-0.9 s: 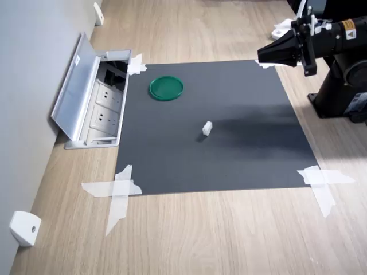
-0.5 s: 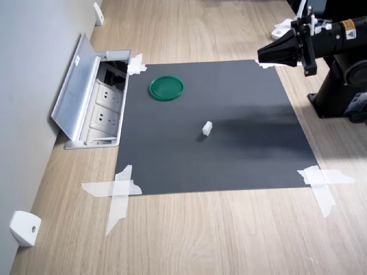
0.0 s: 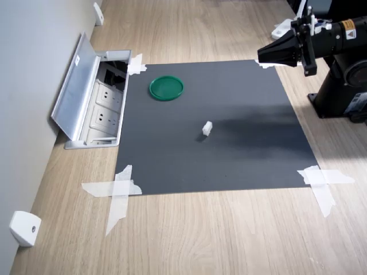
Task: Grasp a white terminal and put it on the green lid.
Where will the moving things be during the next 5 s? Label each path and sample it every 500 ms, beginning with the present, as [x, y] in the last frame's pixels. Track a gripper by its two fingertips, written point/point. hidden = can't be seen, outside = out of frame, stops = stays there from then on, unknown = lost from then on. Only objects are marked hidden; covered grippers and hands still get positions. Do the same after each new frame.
white terminal: [208, 128] [208, 128] [208, 128] [208, 128] [208, 128] [208, 128] [208, 128] [208, 128] [208, 128] hidden [188, 72]
black robot gripper: [258, 52]/[259, 61] [258, 52]/[259, 61] [252, 53]/[254, 61] [243, 54]/[246, 61] [233, 56]/[237, 61] [224, 77]/[231, 87] [216, 97]/[229, 116] [201, 115]/[213, 134] [202, 122]/[212, 137] [204, 120]/[209, 128] [185, 84]/[189, 88]

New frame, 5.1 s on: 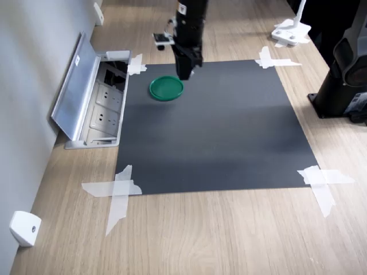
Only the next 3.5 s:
white terminal: [188, 72] [171, 78] [176, 80] stops
black robot gripper: [181, 75]/[184, 79] [164, 81]/[167, 85] [163, 79]/[169, 90] [165, 48]/[172, 61] [199, 19]/[206, 31] [224, 28]/[229, 39] [244, 46]/[248, 57] [257, 57]/[259, 67]

